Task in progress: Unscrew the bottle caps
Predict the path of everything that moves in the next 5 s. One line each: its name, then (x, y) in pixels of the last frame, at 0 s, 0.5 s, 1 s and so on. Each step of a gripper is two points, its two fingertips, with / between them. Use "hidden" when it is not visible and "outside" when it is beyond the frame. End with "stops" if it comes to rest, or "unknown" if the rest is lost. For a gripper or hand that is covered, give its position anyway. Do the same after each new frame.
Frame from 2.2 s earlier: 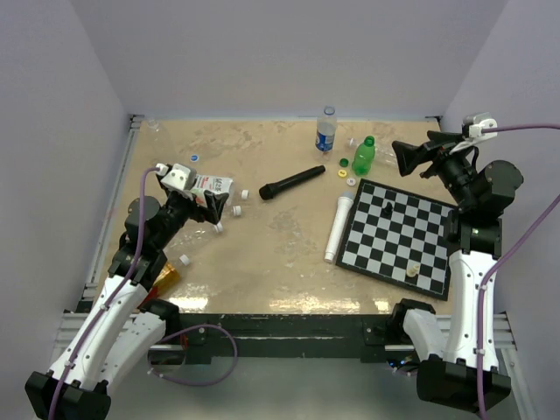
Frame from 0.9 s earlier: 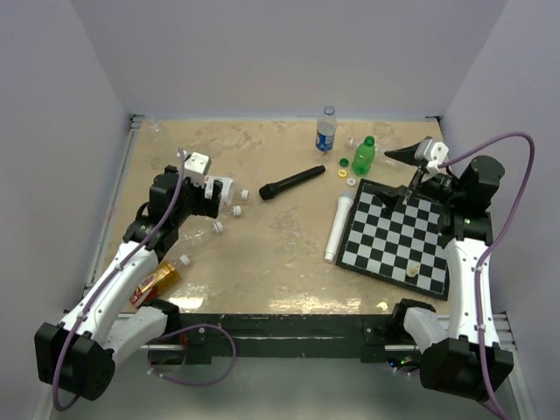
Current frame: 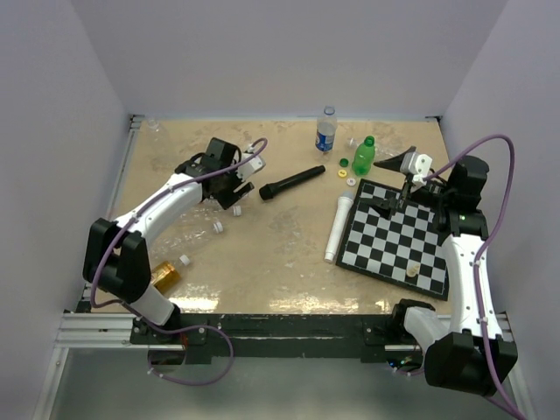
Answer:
clear bottle with white cap: (185, 240) (185, 240) hidden hidden hidden hidden (240, 235) (247, 237) (246, 239) stops
robot's left gripper: (216, 180)/(231, 200) (209, 216)/(220, 233) (201, 225)/(211, 240) (194, 220)/(208, 238) (196, 226)/(206, 239) (219, 227)/(226, 239) (244, 232)/(249, 244) (252, 228)/(257, 240) (242, 235)/(251, 258) (230, 233)/(241, 257) (234, 242)/(238, 251)

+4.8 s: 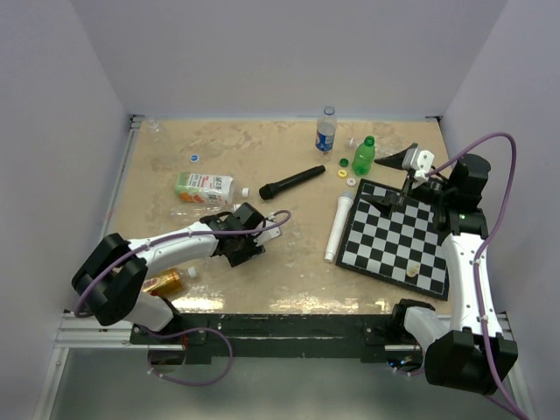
clear bottle with white cap: (239, 239) (245, 236) (254, 231) (259, 228) (261, 227) (262, 227) (261, 229) (261, 231) (263, 235) stops
robot's left gripper: (230, 239)/(238, 257) (238, 240)/(243, 252) (256, 232)/(262, 245) (264, 227)/(269, 239) (266, 227)/(272, 239) (270, 227)/(276, 240) (269, 231)/(274, 244) (269, 230)/(274, 243) (270, 236)/(274, 249) (277, 236)/(279, 250) (276, 237)/(279, 251)
robot's right gripper: (361, 194)/(375, 161) (361, 194)/(375, 161) (348, 196)/(359, 164) (341, 217)/(343, 187) (327, 228)/(329, 195) (302, 232)/(301, 205) (300, 228)/(299, 206) (299, 225)/(298, 212) (301, 231)/(299, 223) (309, 232)/(305, 222) (308, 233)/(304, 223)

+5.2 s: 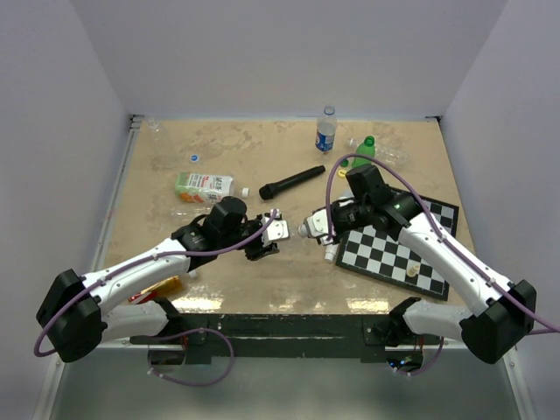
robot's right gripper: (309, 233)/(305, 223) (318, 228)/(315, 201) (325, 224)/(324, 197) (320, 225)/(318, 200) (318, 224)/(318, 199) (317, 220)/(318, 197) (308, 226)/(307, 206) (302, 231)/(300, 216) (299, 230)/(298, 222) (306, 231)/(302, 221) (310, 228)/(305, 218)

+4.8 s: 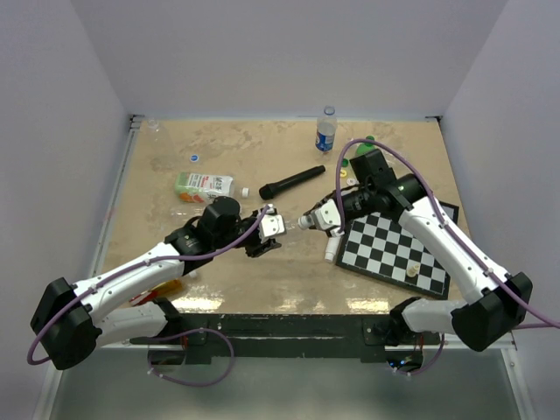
robot's right gripper: (310, 224)/(306, 214) (310, 230)/(305, 219) (317, 230)/(311, 203) (323, 226)/(321, 198) (324, 222)/(323, 195) (321, 225)/(320, 199) (320, 226)/(319, 202) (317, 220)/(318, 197) (303, 226)/(303, 207) (299, 230)/(298, 213) (296, 229)/(296, 218)

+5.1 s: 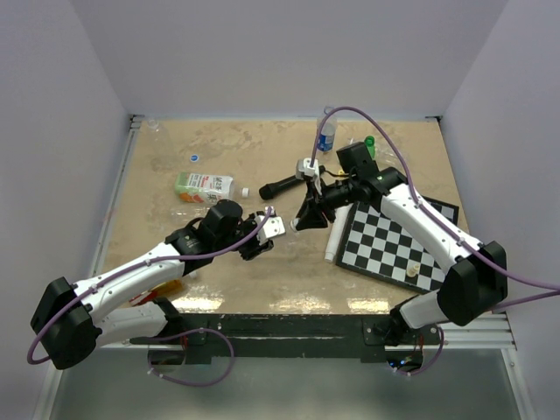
robot's right gripper: (296, 227)/(296, 219) (296, 230)/(296, 218) (298, 229)/(297, 222) (304, 224)/(300, 216) (311, 234)/(302, 213) (322, 229)/(317, 202) (320, 228)/(316, 199) (313, 238)/(306, 209) (298, 237)/(293, 222) (296, 234)/(292, 220) (295, 229)/(293, 221)

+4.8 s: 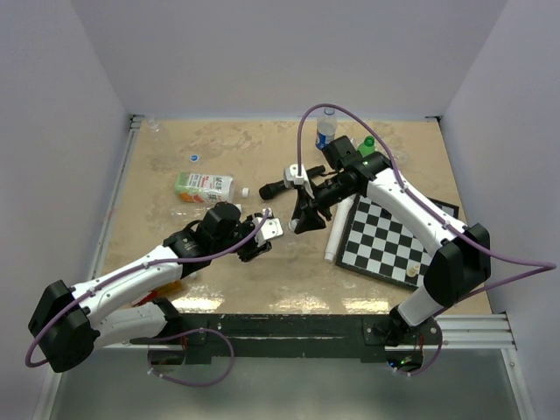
robot's right gripper: (295, 232)/(293, 220) (297, 231)/(295, 222) (303, 228)/(299, 218) (305, 237)/(297, 211) (319, 227)/(319, 190) (302, 227)/(306, 200) (295, 231)/(300, 209) (295, 226)/(296, 221) (303, 226)/(300, 217) (305, 228)/(299, 221) (312, 240)/(299, 224)

